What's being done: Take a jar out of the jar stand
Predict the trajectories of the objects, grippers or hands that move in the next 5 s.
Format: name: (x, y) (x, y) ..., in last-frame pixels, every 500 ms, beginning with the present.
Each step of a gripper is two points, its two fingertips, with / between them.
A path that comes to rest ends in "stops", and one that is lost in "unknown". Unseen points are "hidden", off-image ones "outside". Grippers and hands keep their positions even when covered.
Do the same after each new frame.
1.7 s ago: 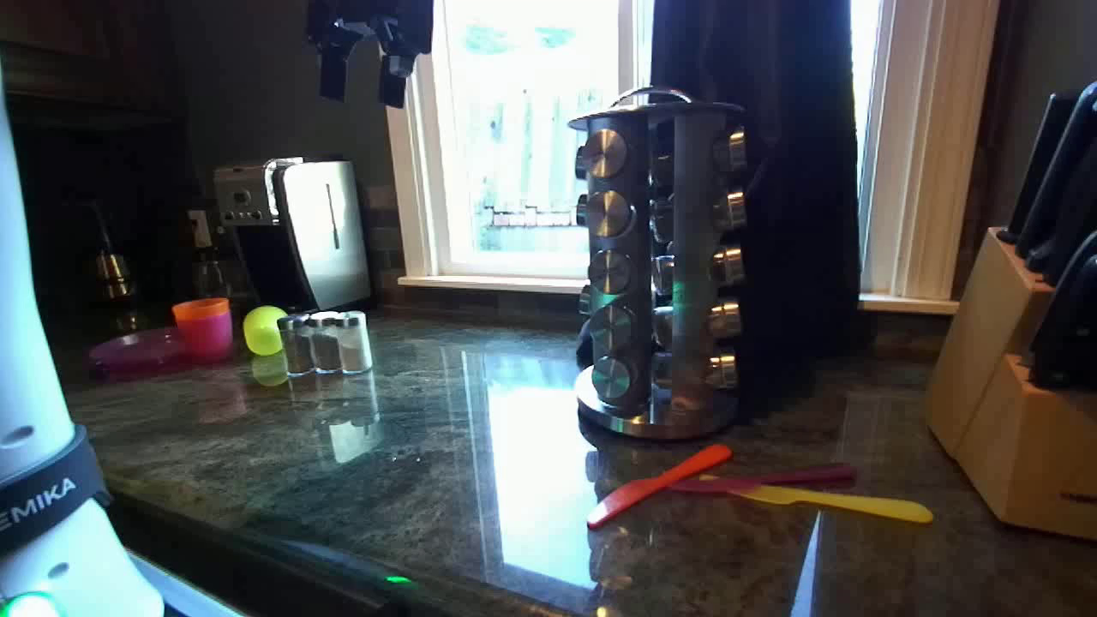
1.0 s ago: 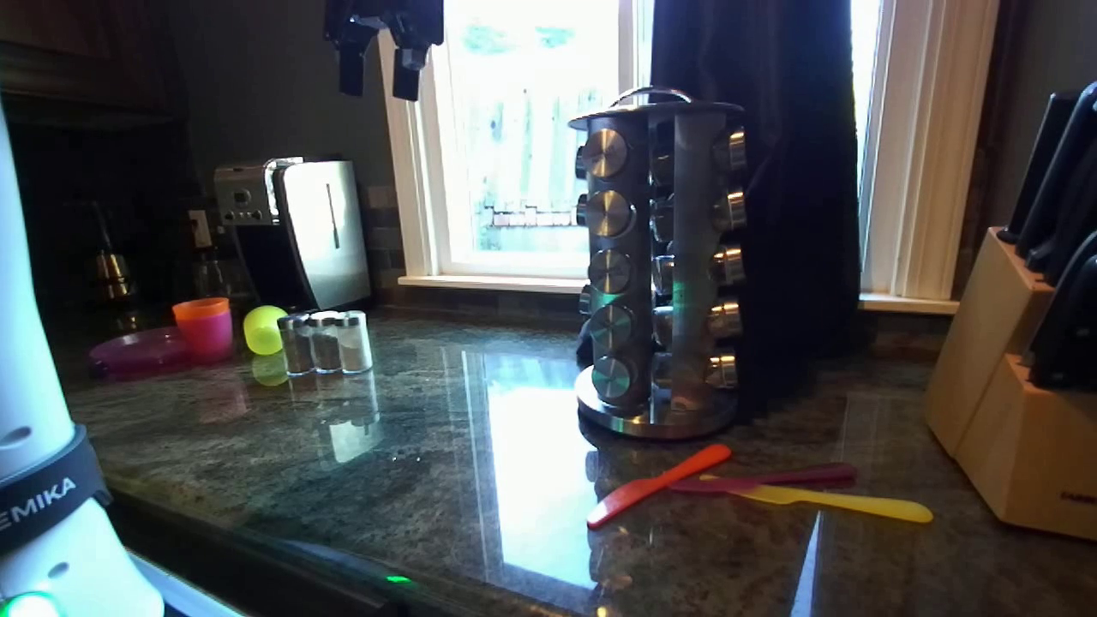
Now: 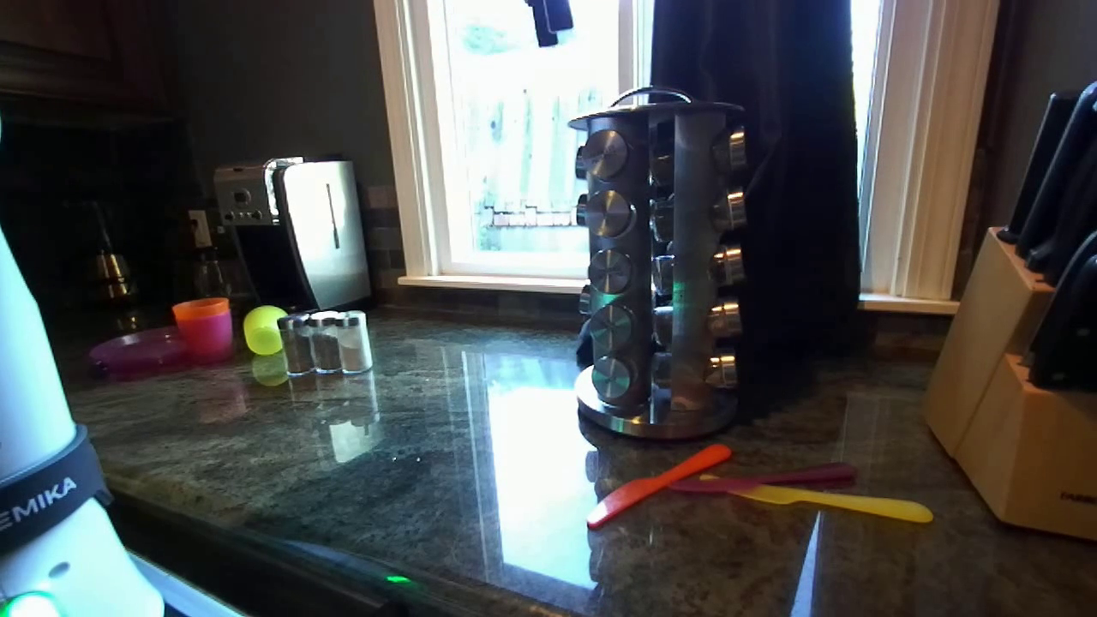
gripper: (558, 35)/(545, 51) (607, 51)/(604, 70) (634, 61)/(629, 74) (644, 73)/(638, 82) (651, 82)/(645, 89) (651, 101)/(648, 105) (647, 104)/(649, 105) (645, 104)/(653, 104) (644, 105)/(655, 105) (646, 106)/(660, 105) (661, 106)/(675, 103)

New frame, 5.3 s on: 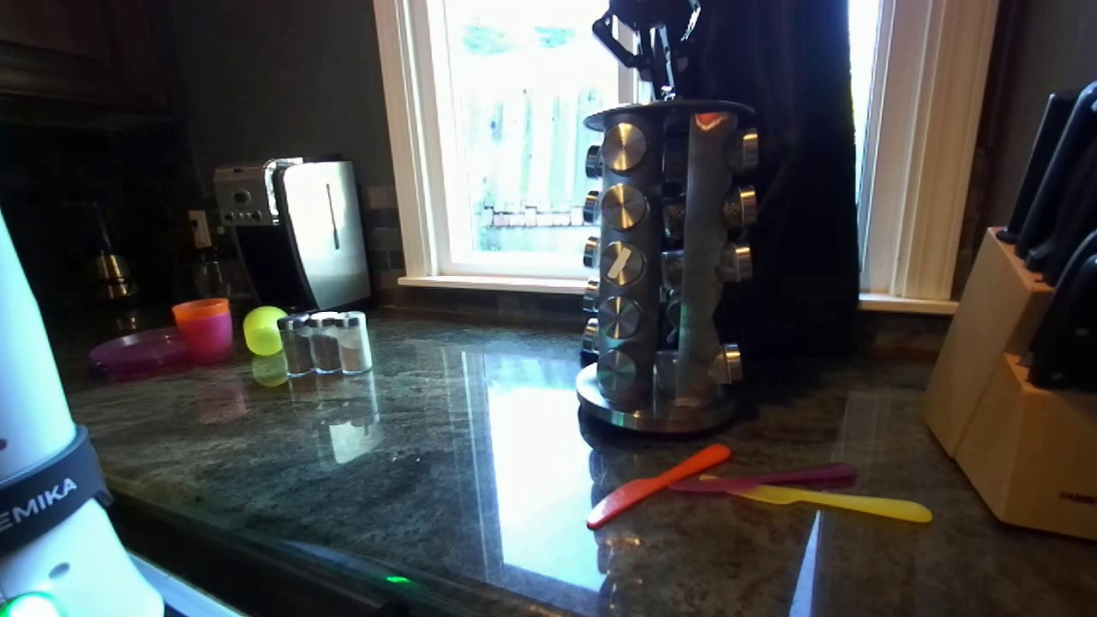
gripper: (657, 107)/(672, 103) (643, 109)/(665, 102) (602, 106)/(667, 85) (537, 64)/(606, 45) (493, 68)/(556, 56) (491, 96)/(537, 93) (536, 95)/(556, 106) (546, 98)/(559, 111) (548, 125)/(565, 130) (561, 152)/(579, 151) (575, 154)/(588, 155)

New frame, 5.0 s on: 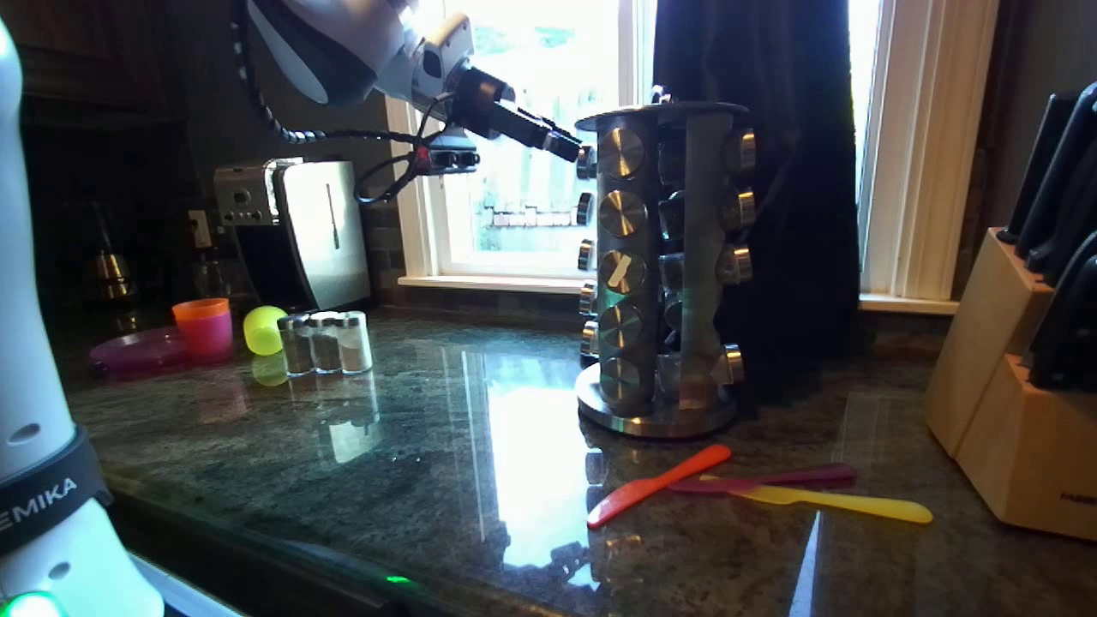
spice jar with steel lid: (603, 163) (603, 163) (598, 165) (585, 167) (575, 167) (567, 169) (544, 175) (516, 177) (475, 174) (440, 201) (417, 222)
gripper: (575, 154)/(588, 155) (585, 164)/(593, 164) (578, 164)/(586, 165) (564, 165)/(571, 168) (553, 168)/(559, 171) (547, 167)/(556, 169) (525, 171)/(532, 174) (493, 172)/(500, 176) (460, 148)/(463, 153) (429, 184)/(429, 181) (412, 209)/(410, 203)

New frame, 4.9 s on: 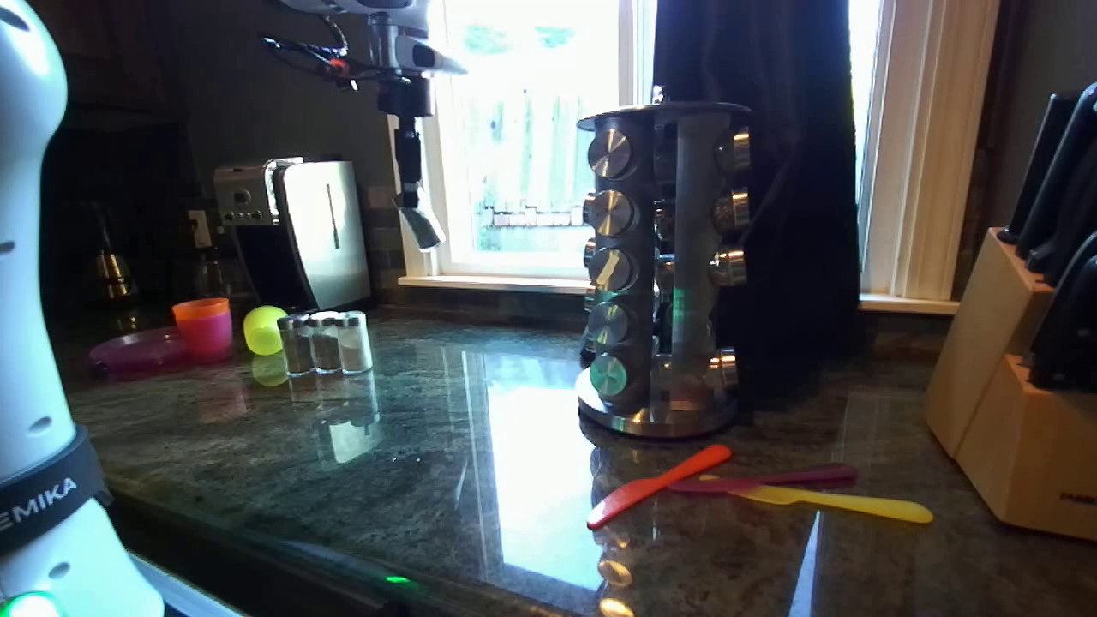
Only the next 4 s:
spice jar with steel lid: (420, 221) (410, 224) (390, 249) (374, 284) (360, 312) (358, 326) (361, 331) stops
gripper: (412, 207)/(410, 201) (407, 209)/(405, 203) (386, 234)/(382, 225) (377, 272)/(369, 263) (362, 299)/(351, 291) (366, 308)/(350, 305) (372, 312)/(352, 310) (377, 296)/(342, 295) (371, 241)/(333, 245)

